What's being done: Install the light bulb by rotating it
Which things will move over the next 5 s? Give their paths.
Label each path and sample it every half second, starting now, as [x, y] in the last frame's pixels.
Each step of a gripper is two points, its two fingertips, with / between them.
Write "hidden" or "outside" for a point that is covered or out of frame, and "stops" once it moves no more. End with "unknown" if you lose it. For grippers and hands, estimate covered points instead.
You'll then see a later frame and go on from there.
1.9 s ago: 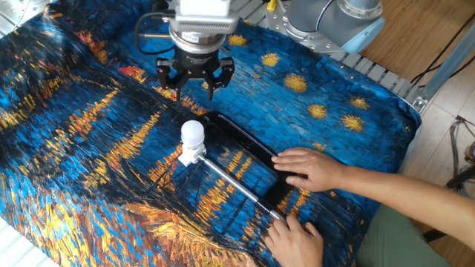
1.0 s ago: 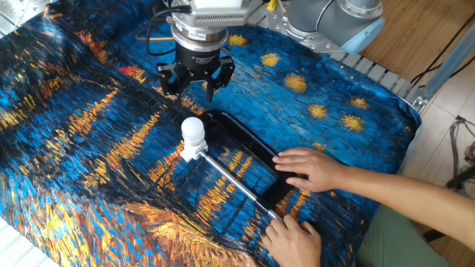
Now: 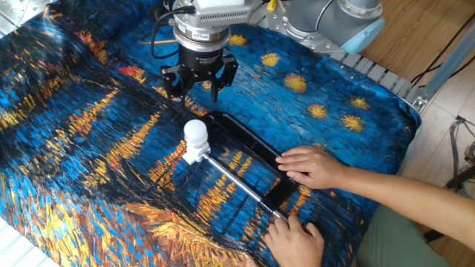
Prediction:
white light bulb: [195, 132] [203, 131] [203, 131] [203, 131] [203, 130] [203, 130] [205, 125] stops
gripper: [213, 98]/[184, 103] [209, 100]/[178, 105] [207, 104]/[175, 109] [208, 112]/[177, 120] [212, 111]/[183, 121] [213, 108]/[185, 118] [216, 111]/[189, 121] [216, 114]/[189, 123] stops

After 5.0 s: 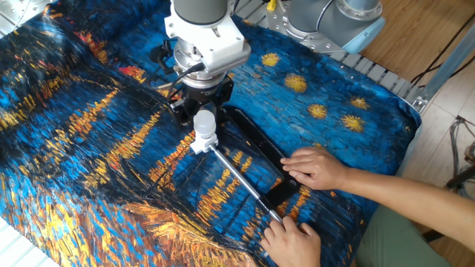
gripper: [214, 113]/[190, 125] [216, 117]/[192, 129] [215, 118]/[193, 129] [213, 120]/[194, 128] [210, 122]/[195, 128] [208, 125]/[196, 129] [205, 128]/[195, 130] [198, 130]/[190, 130] [196, 129]/[190, 128] [213, 131]/[186, 124] [220, 122]/[187, 115]

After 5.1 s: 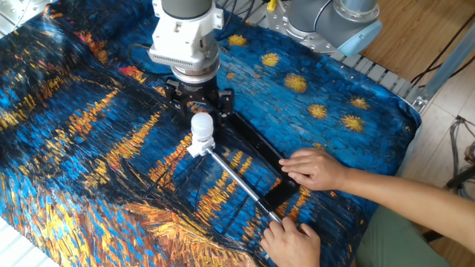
gripper: [220, 121]/[188, 114] [219, 116]/[186, 115] [219, 116]/[187, 122] [218, 114]/[189, 124] [218, 115]/[190, 126] [215, 117]/[191, 128] [213, 119]/[192, 129] [211, 121]/[194, 129] [208, 122]/[192, 128] [205, 128]/[190, 131] [197, 125]/[178, 124]

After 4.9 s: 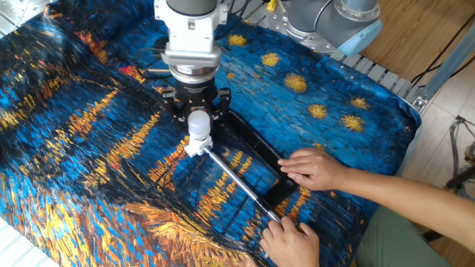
gripper: [196, 125]/[184, 125] [203, 125]/[174, 122] [210, 125]/[180, 122] [213, 121]/[183, 121] [210, 121]/[182, 126] [210, 116]/[183, 125] [213, 114]/[187, 125] [211, 115]/[186, 128] [210, 116]/[185, 129] [211, 116]/[187, 128] [211, 117]/[189, 127]

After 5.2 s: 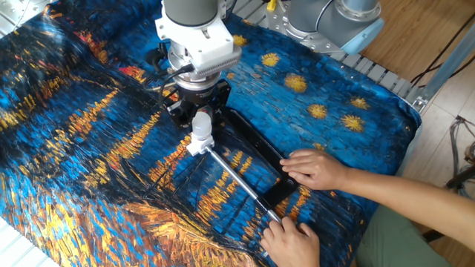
gripper: [211, 118]/[191, 127] [210, 119]/[191, 128] [210, 120]/[192, 127] [210, 121]/[193, 126] [208, 124]/[191, 126] [205, 124]/[190, 125] [201, 128]/[187, 127] [202, 128]/[185, 126] [209, 126]/[177, 120] [210, 123]/[179, 120] [212, 119]/[180, 122]

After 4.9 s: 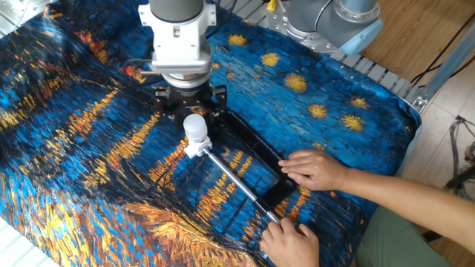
gripper: [211, 120]/[180, 121] [210, 118]/[180, 126] [207, 115]/[179, 127] [208, 118]/[181, 131] [208, 121]/[183, 134] [209, 123]/[184, 135] [208, 124]/[187, 133] [207, 125]/[188, 132] [206, 128]/[189, 133] [206, 129]/[190, 131] [208, 131]/[186, 129]

